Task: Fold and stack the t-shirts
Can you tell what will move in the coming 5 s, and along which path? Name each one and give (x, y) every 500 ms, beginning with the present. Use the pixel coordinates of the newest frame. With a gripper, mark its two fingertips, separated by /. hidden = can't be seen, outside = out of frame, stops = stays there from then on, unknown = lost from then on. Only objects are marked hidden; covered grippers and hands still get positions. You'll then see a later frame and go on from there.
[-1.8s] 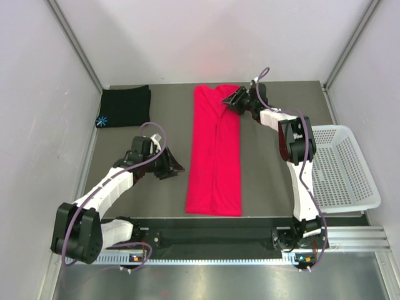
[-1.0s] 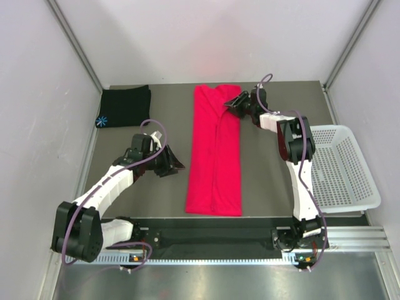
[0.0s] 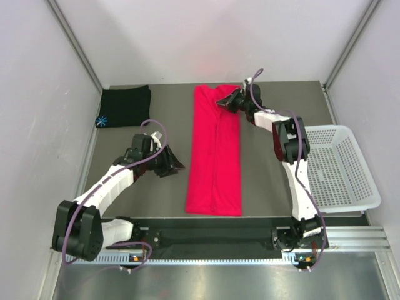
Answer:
robot's left gripper: (178, 171)/(185, 168) (179, 171)/(185, 167) (179, 171)/(185, 167) (178, 173)/(185, 169) (176, 182)/(185, 177) (177, 213)/(187, 207) (182, 212)/(190, 206) (184, 211)/(190, 206) (187, 209)/(189, 208) (188, 209)/(188, 209) (188, 202)/(188, 202)
robot's right gripper: (216, 103)/(216, 103) (206, 109)/(206, 109) (200, 113)/(200, 113) (208, 123)/(212, 126) (243, 162)/(251, 163) (243, 210)/(250, 212) (240, 208)/(246, 211) (238, 211)/(243, 213) (237, 212)/(240, 214) (239, 214)/(239, 214) (237, 205)/(237, 205)

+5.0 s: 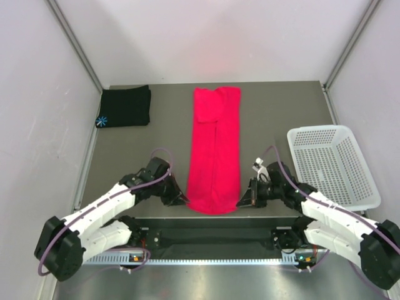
red t-shirt: (215, 151) (216, 133) (216, 128) (216, 126) stops
robot's left gripper: (188, 202)/(188, 202) (194, 145)/(194, 145) (197, 127)/(197, 127) (197, 122)/(197, 122) (198, 119)/(198, 119) (197, 119)/(197, 119) (196, 118)/(197, 117) (189, 110)/(191, 106) (207, 111)/(208, 110) (205, 120)/(205, 119) (197, 115)/(198, 114)
robot's right gripper: (237, 205)/(237, 205) (236, 153)/(236, 153) (234, 132)/(234, 132) (234, 127)/(234, 127) (236, 124)/(236, 124) (235, 124)/(235, 124) (235, 121)/(235, 121) (239, 107)/(242, 110) (229, 116)/(229, 117) (230, 121)/(230, 121) (237, 115)/(238, 115)

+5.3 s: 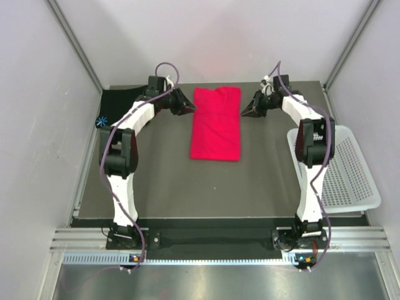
robot's left gripper: (196, 111)/(197, 109) (203, 153)/(203, 152) (193, 162)/(193, 162) (206, 145)/(207, 145) (196, 154)/(197, 153) (209, 123)/(210, 122) (202, 118)/(202, 118) (194, 118)/(196, 116) (193, 151)/(200, 150) (188, 166)/(195, 160) (191, 162)/(196, 155)
robot's right gripper: (240, 115)/(240, 116) (224, 161)/(225, 162) (235, 161)/(235, 161) (226, 149)/(226, 149) (236, 157)/(236, 157) (221, 125)/(221, 125) (226, 119)/(226, 119) (240, 118)/(241, 119) (241, 144)/(247, 147) (237, 163)/(244, 168) (237, 157)/(241, 162)

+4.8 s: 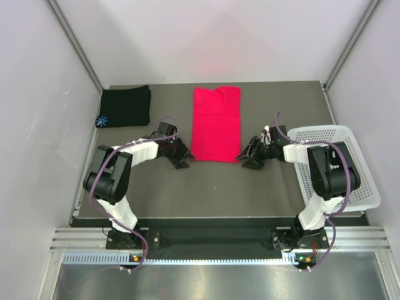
red t-shirt: (216, 125) (216, 125) (216, 125) (216, 125) (212, 134) (208, 161) (207, 168) (205, 162) (204, 160) (204, 159) (204, 157)
robot's left gripper: (189, 165)/(195, 159) (191, 160)/(196, 153) (192, 159)/(196, 152) (192, 159)/(195, 155) (191, 162)/(191, 162) (186, 200)/(186, 200) (178, 207)/(178, 207) (183, 169)/(183, 169) (178, 144)/(178, 144) (180, 141)/(180, 141) (180, 137)/(180, 137)
robot's right gripper: (236, 159)/(242, 165) (236, 156)/(239, 160) (238, 159)/(238, 160) (238, 159)/(238, 159) (237, 162)/(237, 162) (239, 198)/(239, 198) (244, 207)/(244, 207) (238, 165)/(238, 165) (228, 143)/(228, 143) (227, 138)/(227, 138) (225, 136)/(225, 136)

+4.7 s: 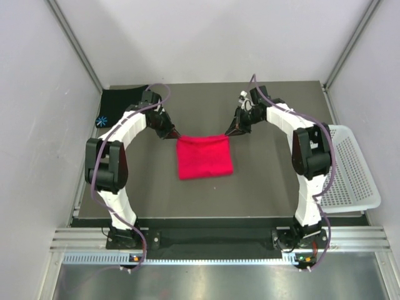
robot's left gripper: (180, 137)/(180, 137) (181, 138)/(181, 138) (173, 131)/(177, 128) (191, 164)/(192, 163) (187, 167)/(188, 166) (192, 170)/(193, 170) (182, 172)/(184, 171) (183, 184)/(184, 183) (186, 148)/(187, 147) (192, 139)/(193, 138) (187, 135)/(188, 133)
robot's right gripper: (226, 135)/(226, 135) (225, 136)/(225, 136) (232, 128)/(238, 130) (212, 163)/(212, 163) (223, 167)/(223, 167) (202, 176)/(202, 176) (223, 173)/(223, 173) (223, 178)/(223, 178) (219, 149)/(219, 149) (214, 142)/(214, 142) (227, 135)/(227, 135)

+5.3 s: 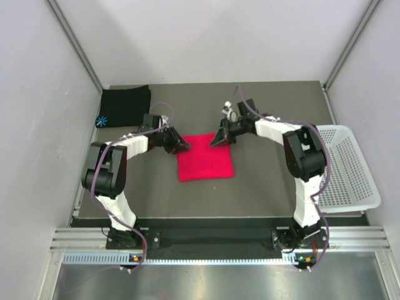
red t-shirt: (204, 157) (204, 157) (204, 157) (204, 157) (204, 157) (204, 157) (202, 154) (183, 133) (164, 112) (151, 108) (137, 104)
robot's left gripper: (189, 148)/(191, 146) (183, 156)/(185, 154) (190, 175)/(191, 173) (181, 177)/(186, 173) (168, 146)/(180, 141) (177, 149)/(185, 145) (185, 150)/(185, 150) (169, 120)/(169, 120) (155, 94)/(155, 94) (140, 92)/(140, 92) (127, 84)/(127, 84)
robot's right gripper: (211, 145)/(211, 145) (227, 164)/(227, 164) (202, 176)/(202, 176) (228, 179)/(228, 179) (227, 160)/(227, 160) (239, 171)/(239, 171) (239, 171)/(239, 172) (239, 174)/(240, 174) (241, 174)/(242, 174) (240, 173)/(240, 173) (239, 170)/(239, 170)

